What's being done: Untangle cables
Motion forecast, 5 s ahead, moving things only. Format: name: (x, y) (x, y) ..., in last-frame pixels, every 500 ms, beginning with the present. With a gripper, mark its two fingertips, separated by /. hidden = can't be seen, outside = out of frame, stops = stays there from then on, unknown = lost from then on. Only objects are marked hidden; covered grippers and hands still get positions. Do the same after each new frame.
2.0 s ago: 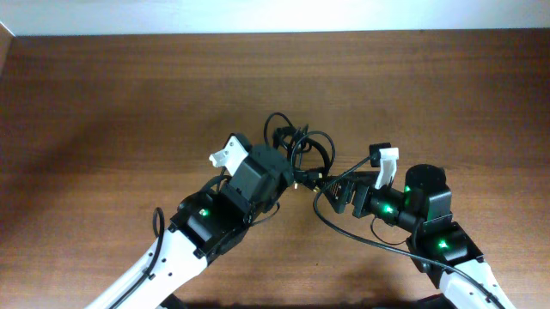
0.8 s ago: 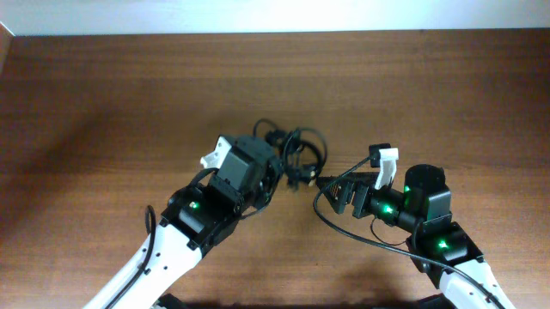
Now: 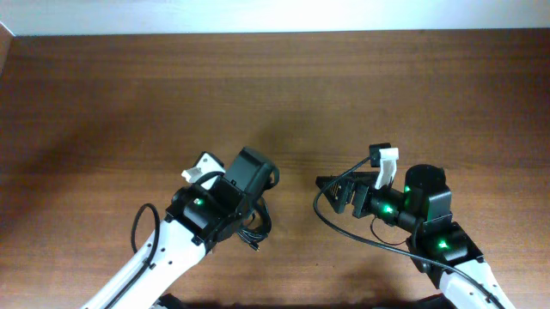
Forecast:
robot's left gripper: (236, 202)/(255, 174) (204, 238)/(234, 203) (199, 243)/(230, 210) (199, 238)/(229, 208) (216, 211)/(248, 185) (217, 205)/(252, 193) (219, 209)/(247, 200) (218, 215)/(243, 208) (219, 217)/(240, 211) (216, 221)/(236, 215) (222, 218)/(232, 215)

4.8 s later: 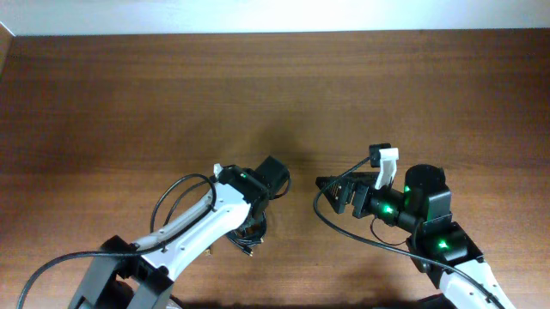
black cable bundle: (240, 224) (240, 224) (241, 224) (251, 218) (262, 212) (267, 205) (271, 200) (273, 197) (279, 190) (288, 177) (297, 165)
robot's left gripper: (222, 219)/(231, 216) (224, 217)/(232, 215) (225, 221)/(230, 220) (238, 219)/(238, 219) (255, 209)/(255, 209) (257, 200)/(257, 200) (259, 196)/(259, 196) (260, 197)/(260, 197) (265, 193)/(265, 193) (270, 188)/(270, 188) (283, 168)/(283, 168)

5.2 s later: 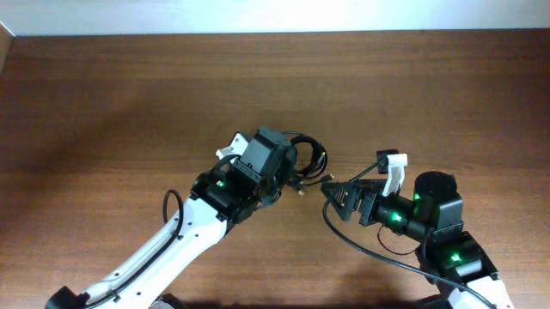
black cable bundle: (300, 162) (311, 166) (322, 165) (318, 159) (317, 154) (327, 156) (333, 157) (329, 161) (318, 168) (310, 175) (313, 180)
robot's left gripper: (285, 165)/(285, 165) (302, 172)/(302, 172) (304, 170)/(304, 170) (303, 165)/(303, 165) (303, 158)/(303, 158) (321, 168)/(321, 168) (322, 165)/(322, 165) (306, 156)/(306, 156) (273, 160)/(273, 160) (240, 182)/(243, 179) (229, 196)/(237, 186)
robot's right gripper: (324, 186)/(349, 182) (329, 182)/(356, 182) (337, 182)/(368, 187) (335, 178)/(366, 182) (323, 183)/(347, 178) (326, 182)/(344, 178) (335, 182)/(339, 181) (340, 181)/(341, 181) (344, 183)/(344, 183) stops

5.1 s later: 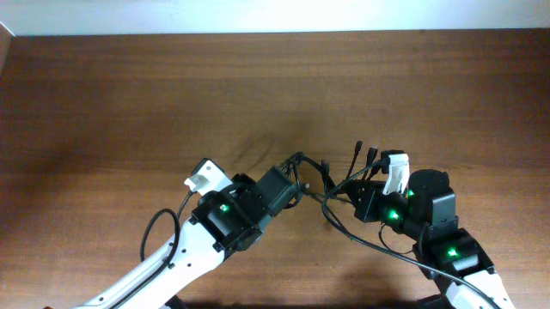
black cable bundle: (314, 181) (313, 180) (312, 181) (311, 181) (311, 181) (309, 180) (291, 174) (304, 174) (320, 178) (336, 183) (337, 186)
robot's left gripper: (227, 199)/(239, 184) (250, 174)/(289, 152) (257, 167)/(298, 160) (272, 173)/(295, 170) (283, 175)/(284, 175) (284, 175)/(284, 175) (270, 160)/(270, 160) (304, 162)/(304, 162) (322, 166)/(322, 166) (321, 168)/(321, 168) (334, 172)/(334, 172)
robot's right gripper: (346, 183)/(346, 183) (346, 183)/(346, 183) (346, 183)/(346, 183) (346, 183)/(346, 183) (346, 183)/(346, 183) (334, 183)/(357, 182) (330, 182)/(359, 180) (323, 176)/(347, 176) (326, 176)/(343, 179) (333, 173)/(337, 174) (333, 171)/(336, 172)

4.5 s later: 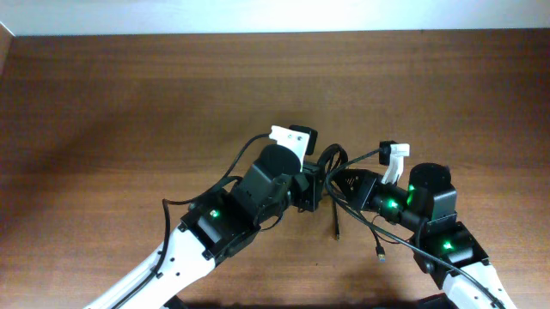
black cable bundle: (337, 183) (338, 186) (338, 189) (336, 194) (330, 200) (331, 200) (326, 189) (319, 175) (318, 169) (326, 172) (337, 177)
robot's left gripper: (322, 168)/(322, 168) (334, 172)/(334, 172) (333, 175)/(333, 175) (302, 178)/(303, 179) (297, 185)/(298, 185) (290, 182)/(293, 183) (281, 173)/(282, 173) (271, 168)/(272, 168) (284, 176)/(284, 176) (305, 173)/(305, 173) (316, 171)/(316, 171)
robot's right gripper: (333, 172)/(337, 173) (333, 171)/(335, 172) (334, 172)/(334, 172) (335, 173)/(335, 173) (339, 175)/(339, 175) (338, 176)/(339, 176) (335, 179)/(335, 179) (329, 183)/(340, 176) (333, 182)/(352, 181) (340, 177)/(362, 183) (338, 176)/(359, 184)

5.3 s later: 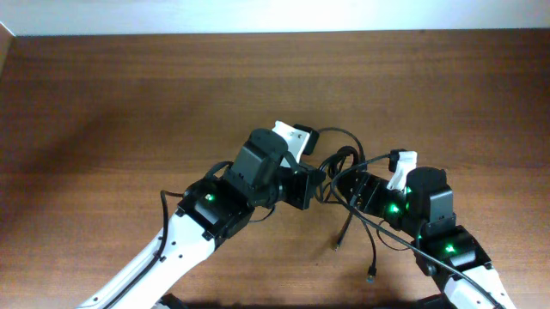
black cable bundle: (345, 181) (348, 185) (351, 189) (353, 189) (352, 189) (348, 190) (342, 192) (335, 193) (329, 195) (321, 198) (315, 200)
robot's left gripper: (323, 176)/(323, 176) (330, 183)/(330, 183) (330, 187)/(330, 187) (307, 182)/(339, 195) (298, 173)/(335, 187) (310, 172)/(338, 184) (320, 172)/(336, 179) (327, 175)/(330, 177) (319, 167)/(322, 169) (303, 165)/(306, 168) (302, 164)/(305, 167)
robot's right gripper: (340, 175)/(361, 183) (345, 177)/(360, 182) (352, 179)/(353, 179) (356, 179)/(356, 179) (357, 176)/(357, 176) (344, 176)/(344, 176) (338, 179)/(338, 179) (335, 181)/(340, 178) (336, 183)/(355, 178) stops

